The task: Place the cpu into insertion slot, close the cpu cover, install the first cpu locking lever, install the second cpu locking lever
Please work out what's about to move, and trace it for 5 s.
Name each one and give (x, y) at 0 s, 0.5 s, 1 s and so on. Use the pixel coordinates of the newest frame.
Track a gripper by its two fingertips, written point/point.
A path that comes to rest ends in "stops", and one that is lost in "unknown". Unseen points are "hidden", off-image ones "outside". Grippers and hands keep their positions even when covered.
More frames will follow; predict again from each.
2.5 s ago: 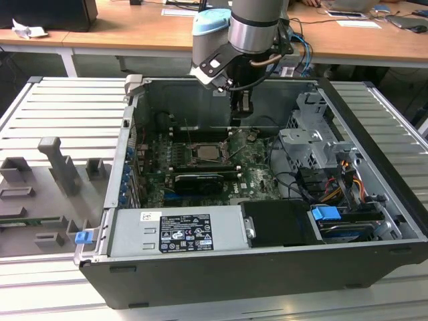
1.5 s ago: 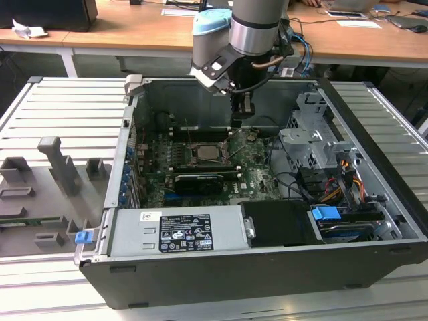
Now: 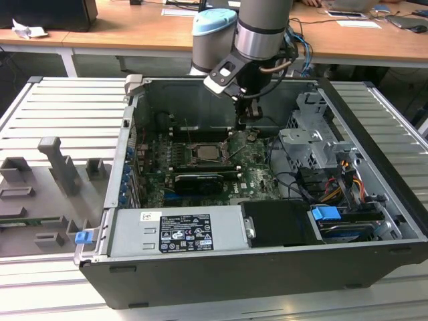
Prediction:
metal CPU socket cover: (235, 144) (235, 144) (235, 144) (235, 144) (235, 144) (235, 144) (235, 144) (234, 144) (234, 144) (230, 143) (226, 142)
gripper: (240, 132)/(240, 131) (243, 132)/(243, 131) (246, 133)/(246, 132) (247, 134)/(247, 134) (248, 134)/(248, 134) (251, 135)/(251, 135) (253, 137)/(253, 137) (253, 139)/(253, 139) (251, 139)/(251, 139) (248, 139)/(248, 139) (238, 141)/(238, 140)

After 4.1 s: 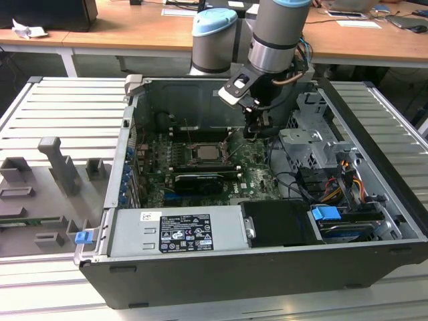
metal CPU socket cover: (233, 144) (229, 143) (226, 142) (223, 141) (214, 148) (209, 152) stops
gripper: (250, 139)/(250, 139) (247, 139)/(247, 139) (237, 141)/(237, 141) (233, 141)/(233, 141) (230, 142)/(229, 141) (227, 142)/(227, 142) (222, 146)/(222, 145) (217, 147)/(217, 147) (213, 147)/(213, 147) (210, 147)/(210, 147) (209, 147)/(209, 147)

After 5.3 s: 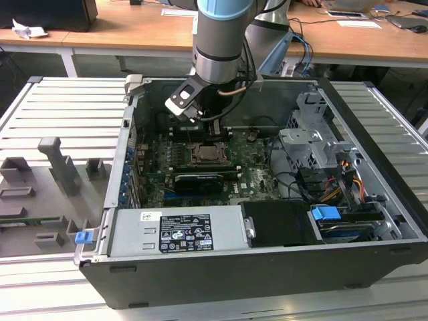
gripper: (208, 147)/(208, 147) (208, 147)/(208, 147) (208, 147)/(208, 147) (209, 147)/(208, 147) (209, 146)/(209, 146) (209, 146)/(209, 146) (209, 145)/(209, 144) (209, 140)/(209, 140) (210, 134)/(209, 133) stops

